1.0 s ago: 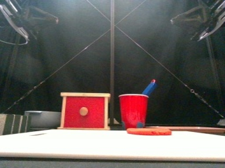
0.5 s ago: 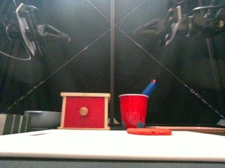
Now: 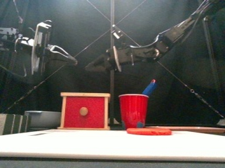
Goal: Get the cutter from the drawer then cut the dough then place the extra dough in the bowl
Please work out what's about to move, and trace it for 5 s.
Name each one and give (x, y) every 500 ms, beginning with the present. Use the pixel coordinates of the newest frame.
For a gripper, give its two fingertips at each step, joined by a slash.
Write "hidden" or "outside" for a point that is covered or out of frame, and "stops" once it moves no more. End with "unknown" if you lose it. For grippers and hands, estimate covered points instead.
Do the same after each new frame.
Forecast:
robot's left gripper: (72, 60)/(72, 60) (74, 81)/(74, 81) (80, 90)/(83, 85) (75, 103)/(86, 87) (74, 110)/(85, 94) (76, 114)/(87, 99) (77, 113)/(85, 102) (78, 111)/(82, 105) (71, 117)/(83, 102) (74, 115)/(86, 100) (76, 113)/(85, 102)
robot's right gripper: (92, 64)/(92, 64) (80, 89)/(80, 89) (82, 92)/(82, 92) (81, 92)/(81, 92) (81, 92)/(81, 92) (79, 91)/(79, 91) (78, 92)/(78, 93) (81, 93)/(81, 93) stops

